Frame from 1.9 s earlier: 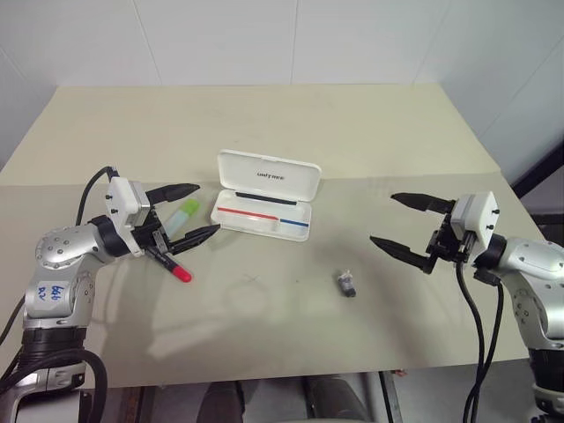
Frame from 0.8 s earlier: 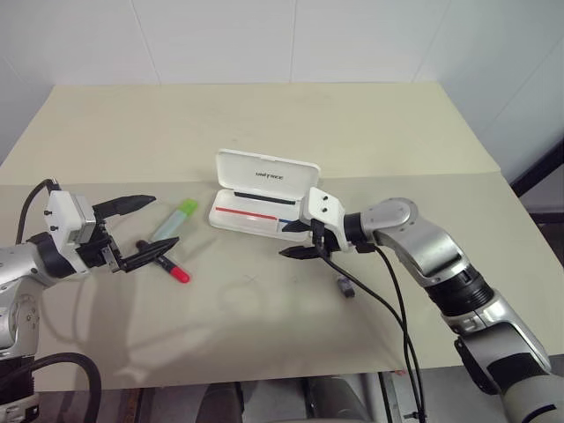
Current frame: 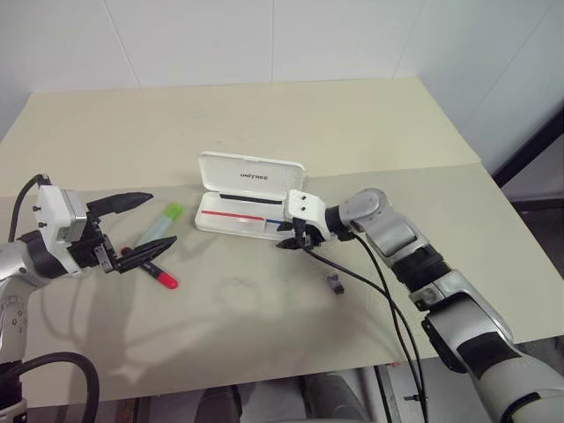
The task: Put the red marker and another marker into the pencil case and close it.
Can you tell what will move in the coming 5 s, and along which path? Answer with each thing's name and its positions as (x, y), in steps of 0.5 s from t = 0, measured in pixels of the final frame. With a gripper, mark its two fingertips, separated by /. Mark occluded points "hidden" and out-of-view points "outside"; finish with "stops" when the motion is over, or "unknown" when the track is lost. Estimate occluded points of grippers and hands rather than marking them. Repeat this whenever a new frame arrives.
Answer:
white pencil case: (249, 196) (254, 196) (265, 222) (267, 241) (268, 246) (268, 246) (267, 247) (269, 245) (275, 242) (282, 243) (289, 243)
black marker with red cap: (150, 268) (152, 267) (150, 268) (151, 267) (152, 267) (152, 267) (151, 267) (155, 265) (163, 259) (168, 257) (174, 255)
green-capped highlighter: (159, 226) (162, 226) (160, 227) (161, 227) (162, 226) (162, 226) (161, 226) (165, 224) (173, 222) (179, 220) (185, 218)
small gray wrapped eraser: (335, 283) (336, 282) (335, 283) hidden (337, 282) (337, 282) (337, 282) (338, 281) (343, 281) (349, 283) (355, 285)
left gripper: (154, 196)/(177, 237) (158, 189)/(180, 232) (165, 198)/(185, 240) (169, 208)/(186, 251) (176, 207)/(190, 251) (177, 204)/(190, 250) (159, 213)/(178, 252) (135, 221)/(170, 233) (126, 251)/(150, 239) (138, 252)/(163, 241) (149, 253)/(177, 243)
right gripper: (277, 230)/(275, 246) (281, 232)/(280, 241) (299, 258)/(298, 266) (301, 277)/(300, 284) (290, 271)/(294, 289) (293, 253)/(297, 275) (319, 208)/(322, 258) (318, 206)/(318, 251) (311, 212)/(314, 256) (310, 209)/(313, 255) (309, 207)/(313, 253)

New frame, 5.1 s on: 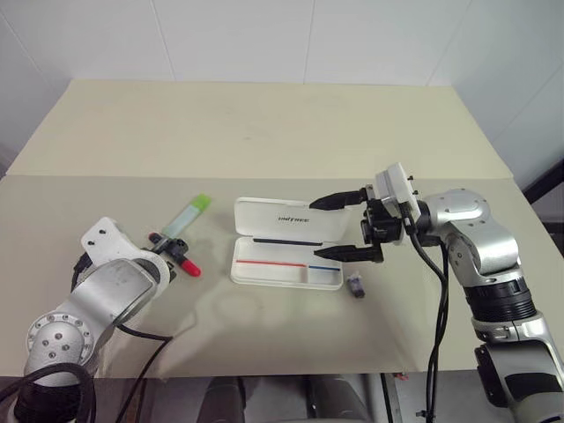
black marker with red cap: (175, 255) (174, 257) (173, 259) (167, 244) (143, 199) (205, 223) (264, 245) (277, 252) (279, 250) (277, 248) (275, 247)
left gripper: (151, 253)/(179, 243) (157, 255)/(177, 246) (162, 261)/(176, 253) (159, 247)/(171, 241) (139, 198)/(153, 200) (202, 219)/(209, 229) (265, 240)/(268, 252) (282, 244)/(282, 260) (292, 225)/(292, 263) (244, 201)/(252, 244) (163, 188)/(186, 219)
right gripper: (308, 206)/(313, 253) (306, 206)/(310, 253) (304, 205)/(307, 254) (306, 201)/(308, 250) (322, 183)/(320, 230) (337, 173)/(332, 224) (359, 175)/(346, 222) (361, 180)/(346, 227) (361, 175)/(345, 222) (346, 163)/(333, 211) (325, 171)/(319, 223)

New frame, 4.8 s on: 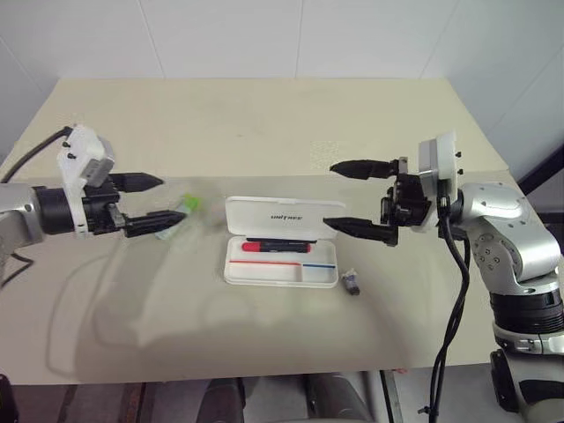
green-capped highlighter: (177, 217) (176, 218) (179, 218) (188, 206) (236, 221) (261, 257) (265, 272) stops
left gripper: (165, 182)/(187, 215) (160, 197)/(184, 224) (164, 214)/(180, 230) (175, 206)/(186, 220) (224, 220)/(229, 239) (253, 251)/(253, 271) (259, 263)/(257, 281) (253, 261)/(251, 279) (259, 252)/(256, 284) (263, 241)/(260, 287) (252, 224)/(253, 271)
right gripper: (329, 168)/(323, 219) (318, 175)/(314, 228) (320, 175)/(314, 228) (327, 173)/(319, 223) (336, 170)/(326, 218) (350, 175)/(336, 221) (355, 180)/(339, 225) (355, 182)/(338, 226) (356, 182)/(340, 228) (366, 197)/(349, 239) (369, 235)/(348, 267)

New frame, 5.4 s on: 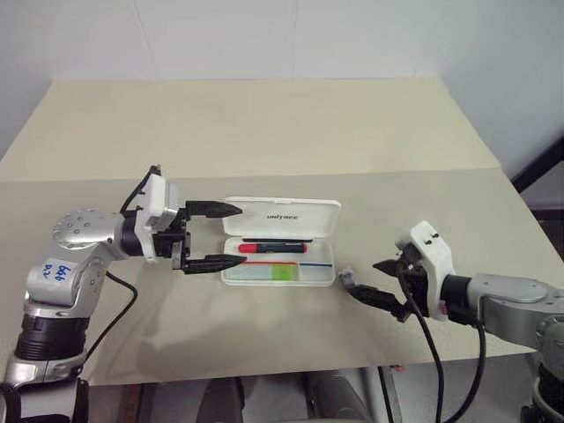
white pencil case: (279, 241) (279, 243) (282, 243) (282, 243) (281, 243) (280, 243) (281, 243) (282, 243) (279, 242) (280, 247) (280, 255)
small gray wrapped eraser: (347, 281) (348, 282) (352, 282) (363, 264) (342, 263) (320, 274) (316, 275) stops
left gripper: (243, 211)/(248, 258) (230, 217)/(233, 266) (230, 213)/(232, 263) (234, 211)/(235, 262) (230, 220)/(232, 270) (228, 221)/(231, 270) (230, 217)/(233, 265) (222, 212)/(225, 247) (206, 207)/(207, 216) (212, 207)/(213, 211) (232, 226)/(233, 230)
right gripper: (372, 265)/(346, 289) (357, 269)/(330, 292) (355, 273)/(335, 289) (363, 259)/(354, 267) (341, 257)/(336, 268) (317, 265)/(313, 279) (317, 245)/(315, 274) (331, 219)/(330, 262) (353, 199)/(349, 246) (356, 190)/(349, 236) (350, 192)/(344, 236)

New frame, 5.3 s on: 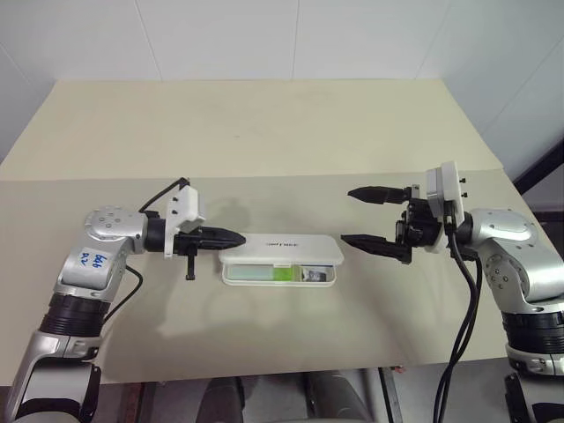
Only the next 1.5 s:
left gripper: (245, 238)/(246, 241) (253, 262)/(254, 265) (241, 234)/(243, 244) (175, 189)/(195, 229)
right gripper: (347, 193)/(340, 236) (342, 196)/(333, 238) (341, 200)/(333, 243) (364, 190)/(355, 233)

